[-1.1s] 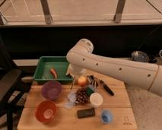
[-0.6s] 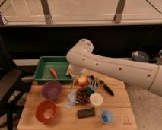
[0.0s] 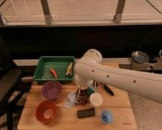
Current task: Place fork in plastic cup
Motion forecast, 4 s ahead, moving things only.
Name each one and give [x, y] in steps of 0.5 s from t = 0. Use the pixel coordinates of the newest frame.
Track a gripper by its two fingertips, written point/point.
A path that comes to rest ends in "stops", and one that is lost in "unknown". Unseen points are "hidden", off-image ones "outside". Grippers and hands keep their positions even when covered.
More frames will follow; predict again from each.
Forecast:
metal fork: [78, 94] [87, 102] [94, 108] [96, 110] [99, 109] [106, 109] [107, 110] [109, 111] [110, 112]
robot's right gripper: [81, 88]/[80, 88] [91, 96]/[90, 95] [98, 106]/[97, 105] [98, 107]/[97, 106] [101, 107]/[100, 106] [110, 107]/[109, 106] [113, 108]/[112, 107] [113, 111]/[110, 107] [116, 118]/[105, 104]

